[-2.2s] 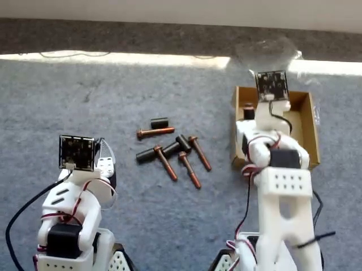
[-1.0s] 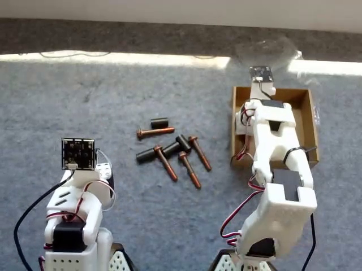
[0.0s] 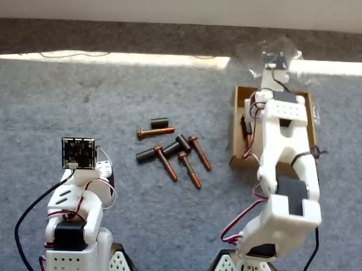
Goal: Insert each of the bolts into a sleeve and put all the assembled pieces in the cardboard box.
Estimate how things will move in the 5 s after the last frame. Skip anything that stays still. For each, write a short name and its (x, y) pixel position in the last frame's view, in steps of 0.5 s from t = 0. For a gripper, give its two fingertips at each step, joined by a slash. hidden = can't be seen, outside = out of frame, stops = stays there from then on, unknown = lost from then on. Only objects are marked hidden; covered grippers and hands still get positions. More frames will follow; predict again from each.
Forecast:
black sleeve: (146, 156) (146, 156) (146, 156) (146, 156) (146, 156) (146, 156) (146, 156) (145, 156) (139, 159) stops
left gripper: (93, 148)/(97, 147) (81, 147)/(85, 147) (75, 146)/(79, 146) (66, 147)/(71, 146) stops
right gripper: (249, 115)/(268, 115) (223, 100)/(243, 96) (192, 125)/(208, 117) (180, 143)/(195, 134) (178, 147)/(193, 138) (178, 148)/(192, 140) (178, 148)/(192, 140) (177, 149)/(191, 140) (171, 151)/(187, 141) (174, 151)/(187, 142) (175, 152)/(186, 145)

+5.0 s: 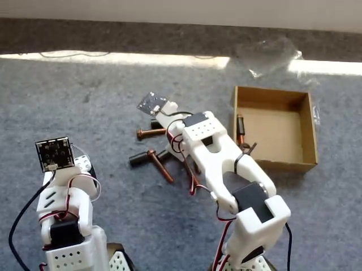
black sleeve: hidden hidden hidden hidden hidden hidden (204, 120) (217, 134) (228, 151) (247, 151) (247, 154)
left gripper: (68, 145)/(72, 143) (68, 145)/(72, 143) (68, 145)/(73, 143) (69, 145)/(73, 143) (69, 145)/(74, 143) (75, 145)/(79, 144) (86, 145)/(91, 145) (99, 146)/(104, 146) (113, 147)/(117, 148) (109, 138)/(113, 137) (114, 138)/(119, 137)
right gripper: (175, 152)/(186, 145) (177, 154)/(186, 147) (177, 149)/(187, 143) (177, 141)/(187, 135) (177, 132)/(187, 126) (181, 117)/(192, 112) (193, 120)/(205, 113) (211, 140)/(224, 135) (222, 155)/(235, 152) (240, 154)/(253, 154) (239, 155)/(253, 156)

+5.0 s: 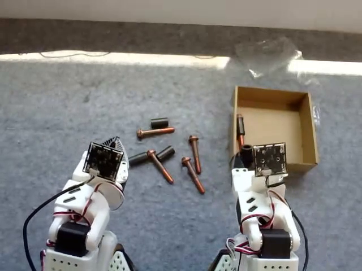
black sleeve: (165, 154) (165, 154) (165, 154) (165, 154) hidden (175, 151) stops
left gripper: (114, 138)/(119, 137) (129, 137)/(136, 138) (134, 142)/(145, 142) (144, 147)/(158, 145) (150, 152)/(167, 148) (149, 158)/(167, 152) (148, 161)/(165, 154) (146, 163)/(163, 156) (145, 164)/(162, 157) (144, 165)/(161, 157) (145, 165)/(159, 159)

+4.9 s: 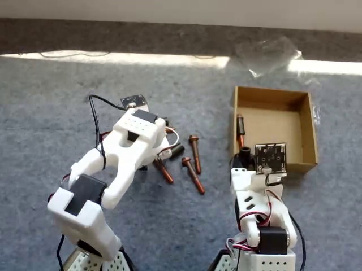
black sleeve: (245, 156) (245, 156) (245, 156) (245, 156) (245, 156) (242, 156) (239, 156) (237, 157) (235, 157) (234, 158) (219, 159)
copper bolt: (161, 166) (156, 169) (151, 164) (151, 162) (151, 162) (152, 164) (153, 165) (153, 164) (152, 163) (152, 159) hidden
left gripper: (144, 166)/(160, 158) (150, 163)/(157, 160) (145, 158)/(152, 155) (149, 154)/(156, 154) (151, 153)/(157, 156) (153, 155)/(159, 159) (155, 156)/(161, 160) (155, 155)/(161, 159) (155, 154)/(161, 158) (154, 149)/(160, 153) (149, 138)/(156, 143)
right gripper: (238, 156)/(252, 157) (238, 156)/(252, 157) (238, 156)/(252, 157) (238, 156)/(252, 157) (238, 156)/(252, 157) (235, 157)/(249, 157) (232, 157)/(246, 157) (230, 158)/(244, 157) (229, 159)/(242, 158) (227, 159)/(241, 158) (212, 161)/(226, 159)

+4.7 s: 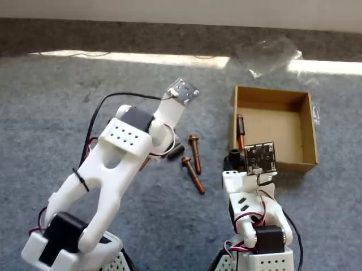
black sleeve: (234, 158) (209, 160) (195, 148) (194, 142) (193, 137) (192, 132) (180, 137) (179, 139) (176, 141) stops
copper bolt: (151, 155) hidden (147, 129) (141, 126) (136, 122) (131, 118) (131, 100) (133, 89) (150, 97) (163, 103) (172, 104)
left gripper: (154, 145)/(160, 149) (145, 134)/(153, 138) (145, 124)/(154, 129) (139, 120)/(149, 125) (133, 115)/(144, 120) (128, 111)/(140, 115) (126, 93)/(140, 98) (128, 85)/(145, 85) (147, 91)/(164, 92) (160, 97)/(175, 98) (170, 98)/(184, 100)
right gripper: (227, 159)/(241, 158) (202, 163)/(215, 159) (188, 148)/(202, 145) (187, 142)/(201, 139) (186, 136)/(200, 133) (184, 130)/(200, 127) (173, 137)/(189, 132) (171, 138)/(187, 133) (168, 140)/(184, 135) stops

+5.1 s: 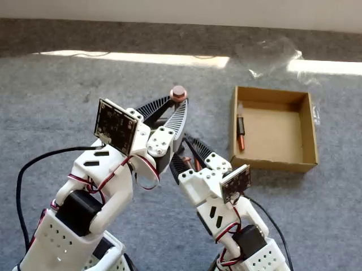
copper bolt: (174, 104) (174, 107) (174, 108) (174, 107) (173, 104) (173, 109) (173, 109) (173, 110) (174, 113) (172, 127) (174, 132)
left gripper: (172, 98)/(186, 100) (172, 101)/(185, 103) (172, 102)/(185, 105) (171, 101)/(185, 104) (169, 98)/(184, 99) (169, 103)/(183, 104) (169, 103)/(183, 104) (169, 103)/(183, 105) (169, 106)/(184, 108) (167, 120)/(181, 123) (169, 125)/(183, 128)

